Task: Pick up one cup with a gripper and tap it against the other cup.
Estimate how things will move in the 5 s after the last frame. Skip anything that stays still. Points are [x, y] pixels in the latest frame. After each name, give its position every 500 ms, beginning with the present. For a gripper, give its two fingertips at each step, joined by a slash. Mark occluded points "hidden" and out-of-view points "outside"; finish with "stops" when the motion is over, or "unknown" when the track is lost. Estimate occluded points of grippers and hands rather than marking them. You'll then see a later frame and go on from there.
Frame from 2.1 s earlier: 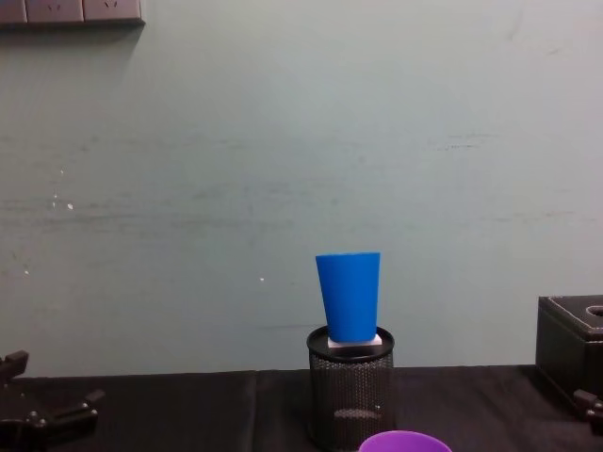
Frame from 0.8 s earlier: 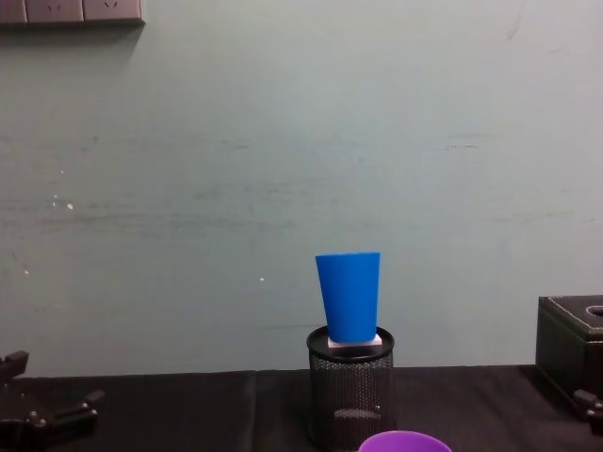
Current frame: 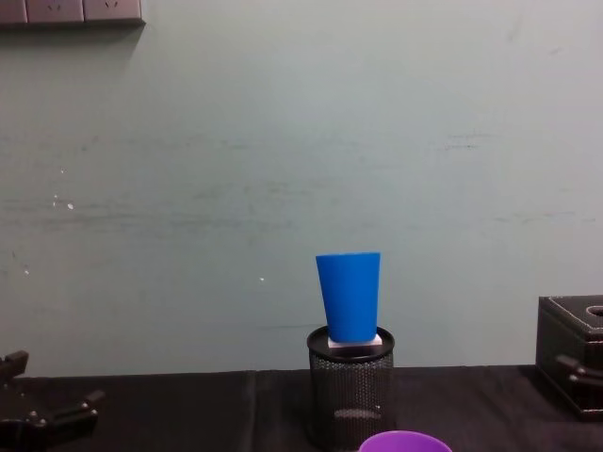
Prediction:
purple plastic cup: [402, 450] [402, 450] [402, 450] [402, 450] [402, 450] [402, 450] [402, 450] [405, 449] [406, 387] [393, 333] [377, 329]
right gripper: [561, 364]/[601, 328] [496, 421]/[554, 366] [453, 436]/[514, 403] [411, 449]/[473, 441] [385, 450]/[445, 443] [366, 450]/[423, 436] [360, 450]/[412, 440] [370, 438]/[412, 415] [369, 361]/[414, 333] [355, 301]/[401, 281] [338, 296]/[386, 277]

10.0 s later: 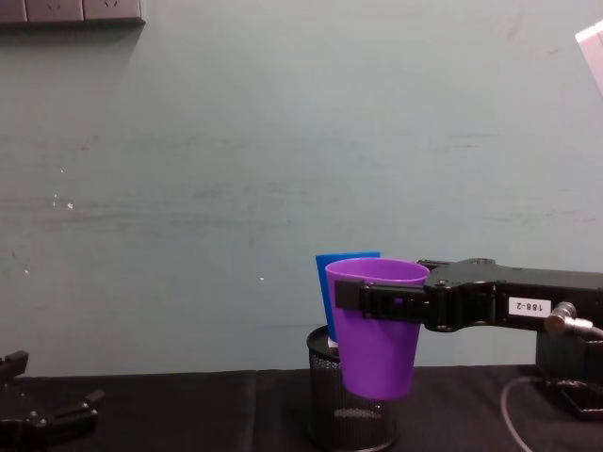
purple plastic cup: [377, 328] [384, 329] [425, 322] [400, 308] [375, 295] [369, 286] [364, 277] [351, 279] [337, 284] [331, 284] [333, 282]
blue plastic cup: [350, 296] [350, 296] [350, 296] [350, 296] [350, 296] [340, 293] [330, 291] stops
right gripper: [337, 294]/[386, 274] [345, 297]/[393, 276] [386, 290]/[437, 275] [363, 277]/[408, 265] [340, 265]/[379, 254] [335, 256]/[373, 247] [330, 248]/[367, 241] [318, 250]/[354, 243] [304, 253]/[340, 247] [298, 253]/[334, 246] [300, 250]/[335, 244]

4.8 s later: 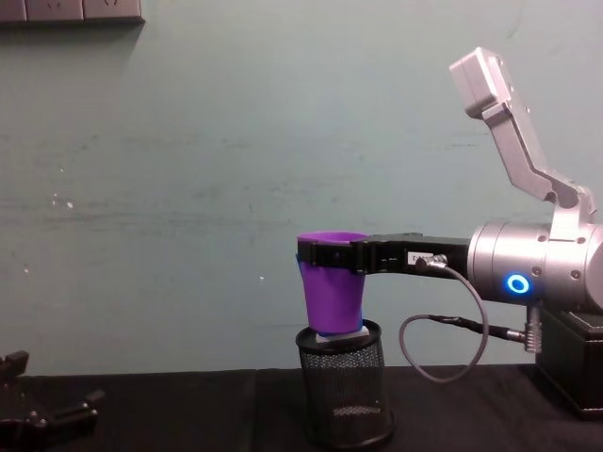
purple plastic cup: [333, 282] [333, 282] [333, 282] [333, 282] [333, 282] [333, 282] [333, 282] [341, 300] [361, 347] [380, 394] [397, 442]
blue plastic cup: [334, 291] [334, 291] [334, 291] [334, 291] [334, 291] [334, 291] [334, 291] [336, 292] [343, 294] [349, 295] [350, 296]
right gripper: [300, 250]/[335, 244] [300, 250]/[335, 243] [300, 250]/[335, 244] [300, 250]/[335, 244] [300, 250]/[335, 244] [300, 250]/[335, 244] [300, 250]/[335, 244] [307, 270]/[345, 260] [324, 317]/[368, 299] [341, 365]/[391, 339] [358, 434]/[409, 399]

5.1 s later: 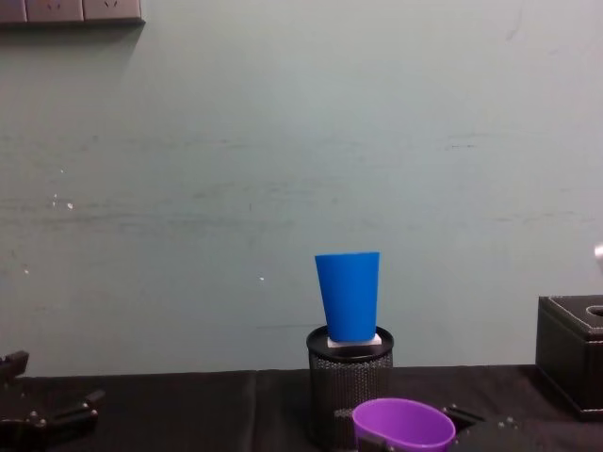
right gripper: [361, 448]/[412, 412] [363, 450]/[414, 426] [352, 450]/[417, 421] [358, 433]/[419, 393] [437, 332]/[512, 308] [511, 363]/[589, 342] [516, 370]/[595, 349] stops

